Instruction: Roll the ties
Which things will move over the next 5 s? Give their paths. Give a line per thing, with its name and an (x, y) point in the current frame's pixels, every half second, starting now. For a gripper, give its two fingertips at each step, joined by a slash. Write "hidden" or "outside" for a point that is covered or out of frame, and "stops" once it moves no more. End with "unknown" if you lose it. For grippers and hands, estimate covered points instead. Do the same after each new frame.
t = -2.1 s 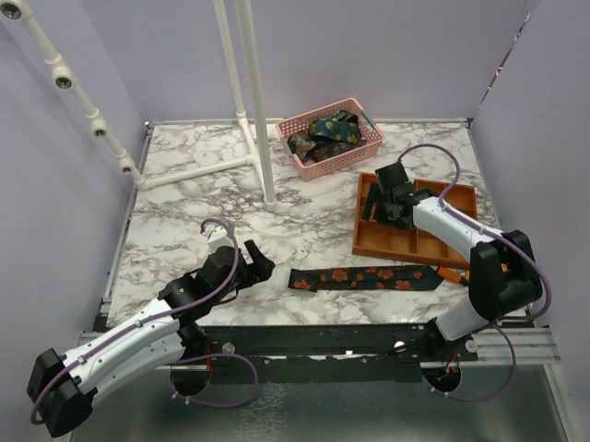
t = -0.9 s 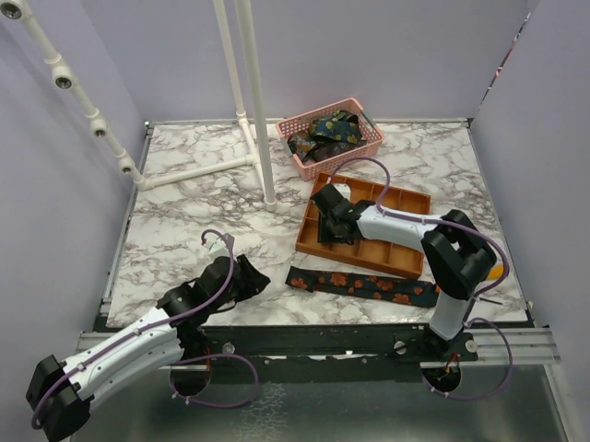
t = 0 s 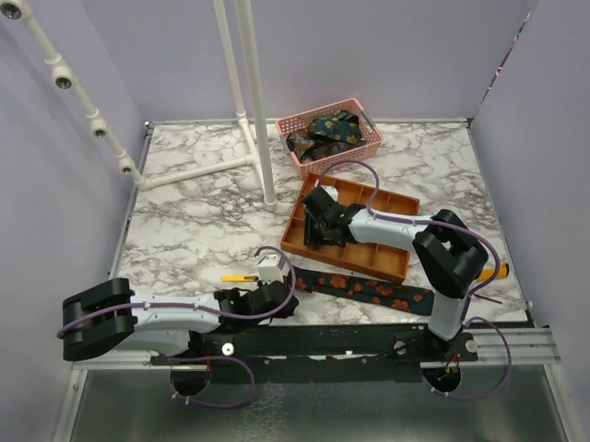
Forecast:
orange compartment tray: (351, 227) (351, 228) (351, 229) (351, 229) (351, 229) (351, 230) (352, 230) (352, 230) (353, 230) (355, 230) (377, 221)
robot's left gripper: (298, 300)/(298, 300) (310, 287)/(310, 287) (312, 277)/(312, 277) (300, 287)/(300, 287) (307, 276)/(307, 276) (312, 270)/(312, 270) (295, 280)/(295, 280) (293, 291)/(293, 291) (305, 276)/(305, 276) (291, 283)/(291, 283) (277, 279)/(277, 279)
robot's right gripper: (304, 243)/(317, 243) (305, 247)/(317, 248) (306, 249)/(318, 249) (309, 252)/(323, 252) (309, 252)/(323, 252) (310, 252)/(324, 252) (313, 254)/(330, 254) (315, 254)/(331, 254) (314, 256)/(329, 256) (321, 253)/(337, 253) (351, 236)/(365, 236)

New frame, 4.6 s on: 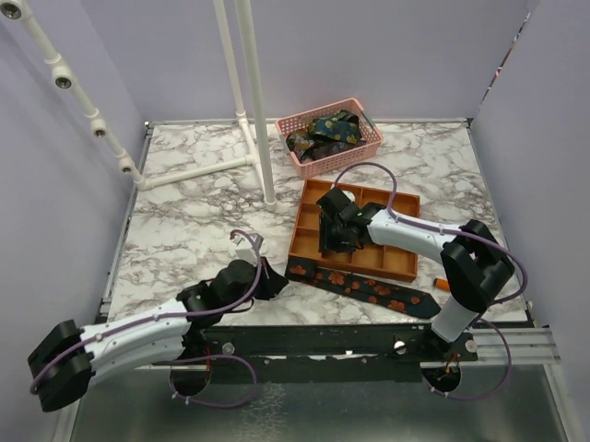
orange compartment tray: (356, 229) (385, 217) (397, 212) stops
robot's left gripper: (287, 280)/(287, 280) (271, 278)/(276, 277) (270, 265)/(292, 264) (267, 260)/(288, 257) (264, 264)/(283, 260) (263, 266)/(283, 261) (264, 269)/(284, 265) (268, 273)/(288, 270) (277, 268)/(296, 266) (291, 270)/(308, 269) (307, 270)/(309, 270)
robot's right gripper: (323, 249)/(338, 250) (363, 232)/(382, 232) (320, 238)/(337, 239) (353, 284)/(368, 290) (371, 299)/(389, 309) (389, 274)/(408, 289) (324, 264)/(343, 267) (306, 261)/(322, 262) (315, 271)/(328, 271) stops

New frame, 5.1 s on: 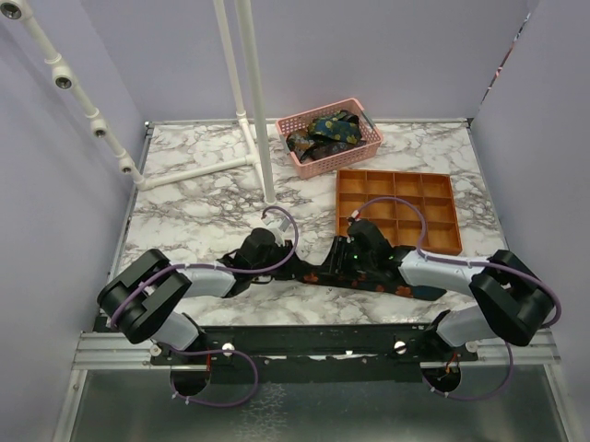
dark tie with orange flowers: (369, 281) (352, 276) (336, 270) (322, 266) stops
robot's left gripper: (307, 270)/(309, 270) (273, 260)/(277, 260) (254, 261)/(258, 262) (264, 264)/(275, 266) (271, 259)/(304, 262) (237, 262)/(266, 254) (245, 265)/(271, 257) (252, 269)/(278, 261) (247, 265)/(270, 254) (248, 271)/(272, 261) (257, 268)/(281, 261)
robot's right gripper: (319, 271)/(330, 274) (336, 259)/(352, 262) (350, 267)/(368, 271) (356, 274)/(376, 278) (349, 275)/(372, 279) (292, 264)/(312, 263) (283, 266)/(301, 265) (295, 272)/(313, 271) (275, 267)/(294, 263) (290, 272)/(310, 269) (293, 271)/(312, 269)

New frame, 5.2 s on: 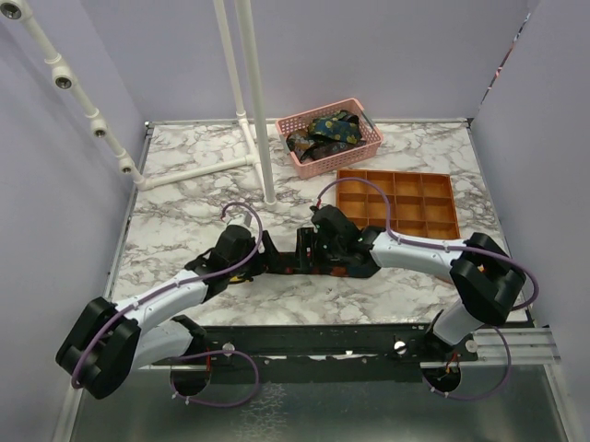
dark tie with orange flowers: (321, 264) (325, 264) (318, 259) (309, 254) hidden (308, 252) (307, 253) (307, 253) (307, 253) (310, 256) (317, 262)
robot's left gripper: (261, 264)/(284, 259) (277, 263)/(280, 262) (264, 247)/(266, 246) (263, 247)/(265, 247) (280, 248)/(287, 250) (273, 245)/(301, 250) (236, 232)/(266, 225) (229, 229)/(254, 219) (242, 237)/(263, 227) (248, 239)/(267, 229) (269, 251)/(288, 243)
robot's right gripper: (293, 265)/(312, 264) (296, 261)/(314, 261) (330, 274)/(348, 275) (346, 290)/(363, 292) (352, 294)/(371, 297) (350, 294)/(371, 297) (305, 258)/(328, 263) (274, 239)/(298, 249) (277, 241)/(293, 248) (285, 247)/(289, 249) (300, 264)/(303, 265)

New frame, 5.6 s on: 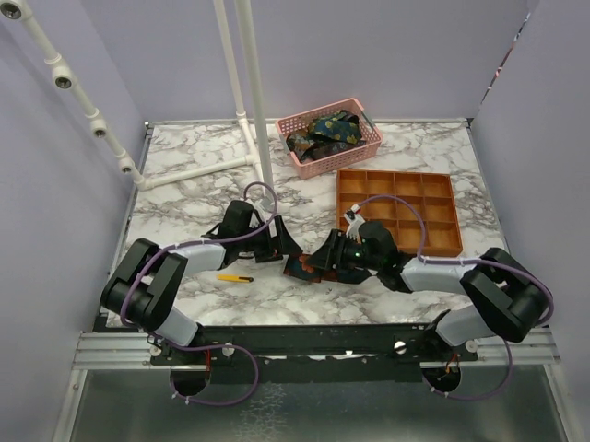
dark tie with orange flowers: (325, 270) (321, 271) (319, 269) (318, 266) (317, 264) (315, 261) (313, 259) stops
robot's left gripper: (284, 255)/(301, 250) (283, 259)/(300, 252) (279, 256)/(297, 248) (276, 255)/(295, 248) (270, 252)/(290, 244) (249, 240)/(271, 230) (246, 249)/(269, 239) (246, 251)/(269, 241) (255, 239)/(276, 232) (261, 242)/(281, 238) (261, 242)/(281, 237)
robot's right gripper: (306, 261)/(317, 264) (313, 264)/(329, 268) (314, 272)/(332, 275) (308, 270)/(322, 273) (300, 263)/(315, 267) (295, 256)/(308, 261) (289, 251)/(292, 253) (289, 247)/(292, 249) (285, 248)/(288, 250) (294, 243)/(306, 246) (295, 256)/(299, 256)

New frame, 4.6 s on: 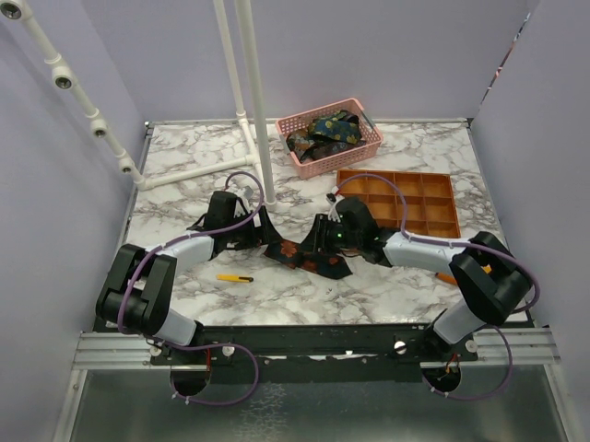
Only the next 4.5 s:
robot's left gripper: (261, 242)/(281, 237) (261, 242)/(281, 237) (265, 242)/(284, 237) (278, 245)/(293, 241) (285, 244)/(290, 244) (277, 244)/(284, 244) (286, 244)/(293, 244) (282, 244)/(289, 242) (275, 246)/(282, 245) (281, 249)/(288, 248)
robot's right gripper: (298, 250)/(305, 250) (295, 257)/(300, 257) (302, 257)/(306, 258) (301, 256)/(305, 257) (302, 257)/(307, 258) (331, 264)/(339, 265) (347, 285)/(354, 286) (330, 255)/(337, 257) (311, 241)/(317, 243) (305, 254)/(309, 255)

